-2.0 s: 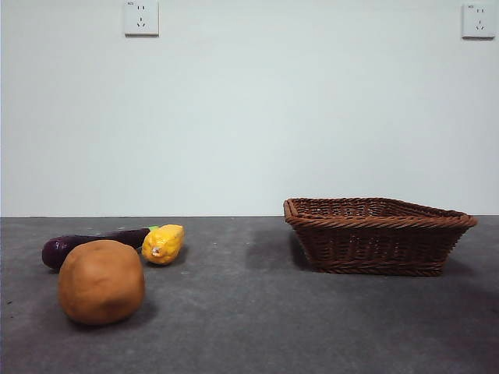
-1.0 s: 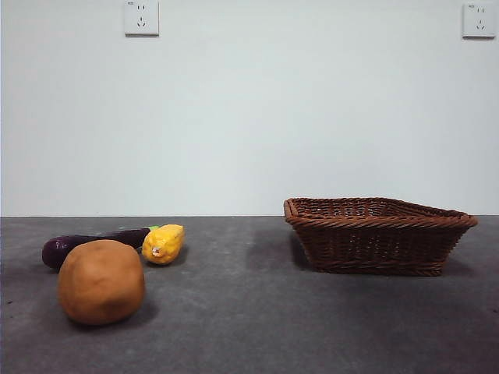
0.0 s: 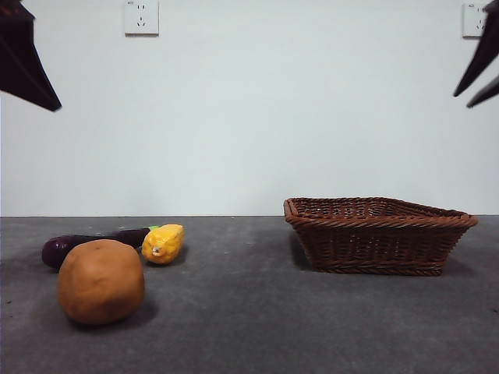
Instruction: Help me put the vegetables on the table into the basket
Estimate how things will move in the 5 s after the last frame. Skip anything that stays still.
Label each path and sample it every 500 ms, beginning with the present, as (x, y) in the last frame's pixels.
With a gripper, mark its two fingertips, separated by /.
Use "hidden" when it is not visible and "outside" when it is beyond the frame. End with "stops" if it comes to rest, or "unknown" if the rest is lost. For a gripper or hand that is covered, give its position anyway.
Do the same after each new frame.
brown wicker basket: (379, 235) (379, 235) (381, 219) (383, 177) (405, 99) (416, 69) (418, 67) (421, 73) (415, 88) (384, 93) (386, 97)
yellow corn cob: (163, 244) (163, 244) (163, 244) (163, 244) (163, 244) (165, 244) (182, 240) (215, 186) (257, 59) (287, 91) hidden
left gripper: (55, 111)/(61, 106) (77, 153)/(83, 148) (81, 159)/(88, 154) (87, 164)/(95, 160) (131, 183)/(169, 174) (146, 230)/(207, 222) (153, 242)/(215, 237) (199, 190)/(234, 188) (238, 69)/(277, 58) (261, 78)/(303, 70) (237, 6)/(285, 3)
right gripper: (455, 96)/(469, 107) (411, 159)/(482, 188) (397, 186)/(453, 200) (415, 151)/(434, 155) (450, 76)/(459, 78) (467, 47)/(477, 50) (471, 45)/(480, 47) (472, 50)/(481, 53) (458, 64)/(468, 66) (421, 70)/(431, 72) (420, 72)/(430, 75)

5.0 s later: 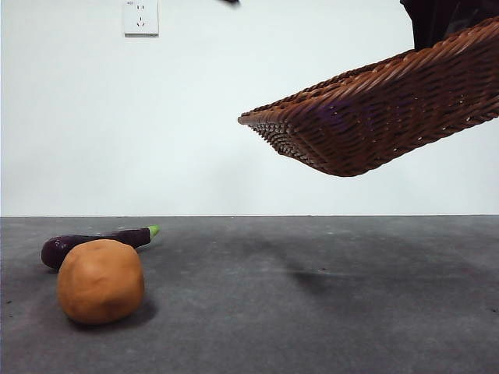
brown wicker basket: (386, 97) (386, 97) (387, 99) (387, 101) (388, 102) (382, 99) (328, 80) (346, 90) (401, 109) stops
yellow corn cob: hidden hidden hidden (320, 119) (315, 119) (317, 118) hidden hidden (334, 129) stops
brown potato: (101, 282) (101, 282) (101, 282) (99, 266) (118, 229) (274, 2) (327, 34) (335, 87) (381, 112) stops
purple eggplant: (97, 248) (97, 248) (97, 248) (97, 248) (97, 248) (97, 248) (97, 248) (97, 248) (97, 248) (97, 248) (119, 201)
left gripper: (236, 3)/(285, 0) outside (1, 234)/(103, 226) (34, 285)/(142, 275) (84, 237)/(162, 232) (254, 26)/(313, 5) (293, 53)/(356, 35) (253, 63)/(323, 48) (75, 113)/(137, 117) (45, 234)/(102, 239) (78, 211)/(127, 215)
right gripper: (420, 72)/(430, 75) (419, 73)/(429, 76) (421, 75)/(431, 77) (422, 77)/(432, 79) (423, 79)/(434, 81) (417, 75)/(427, 77) (372, 55)/(383, 57) (382, 64)/(393, 67) (442, 82)/(452, 85) stops

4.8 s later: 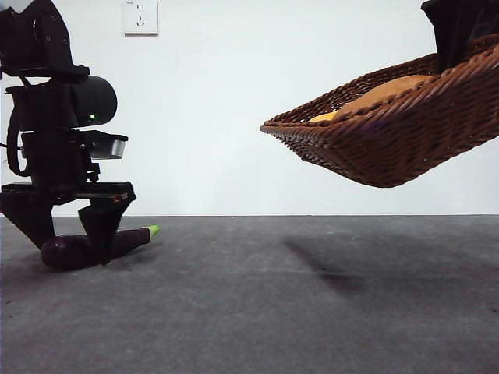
brown wicker basket: (402, 111) (397, 108) (381, 102) (334, 86) (338, 97) (389, 156) (395, 228) (391, 237) stops
yellow corn cob: (334, 130) hidden hidden hidden hidden (319, 166) (334, 223) (334, 228) stops
brown potato: (382, 113) (377, 109) (363, 102) (322, 86) (322, 96) (363, 160) (362, 229) (360, 236) stops
purple eggplant: (97, 248) (147, 144) (200, 55) (247, 30) hidden (332, 157) (343, 218) hidden hidden hidden hidden
left gripper: (53, 257)/(104, 264) (109, 155)/(155, 154) (169, 70)/(210, 58) (230, 56)/(276, 20) (242, 66)/(296, 0) outside outside outside outside outside outside
right gripper: (442, 84)/(452, 87) (438, 82)/(448, 84) (422, 76)/(432, 78) (370, 62)/(381, 64) (373, 71)/(384, 73) (421, 132)/(430, 135) (426, 209)/(435, 211) (413, 221)/(459, 228) outside outside outside

